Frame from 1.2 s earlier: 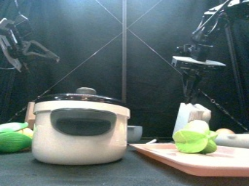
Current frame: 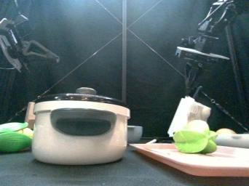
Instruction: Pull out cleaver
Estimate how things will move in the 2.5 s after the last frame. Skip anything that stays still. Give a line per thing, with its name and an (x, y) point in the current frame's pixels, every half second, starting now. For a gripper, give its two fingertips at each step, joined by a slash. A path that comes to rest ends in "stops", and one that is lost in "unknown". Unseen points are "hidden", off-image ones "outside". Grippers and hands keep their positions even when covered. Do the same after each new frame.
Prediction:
toy cleaver with black handle: (186, 103) (186, 107) (186, 106) (186, 101) (187, 97) (188, 90)
right gripper: (187, 92)/(190, 93) (187, 95)/(191, 96) (186, 93)/(190, 94) (186, 88)/(189, 89) (186, 84)/(190, 84) (187, 76)/(191, 77)

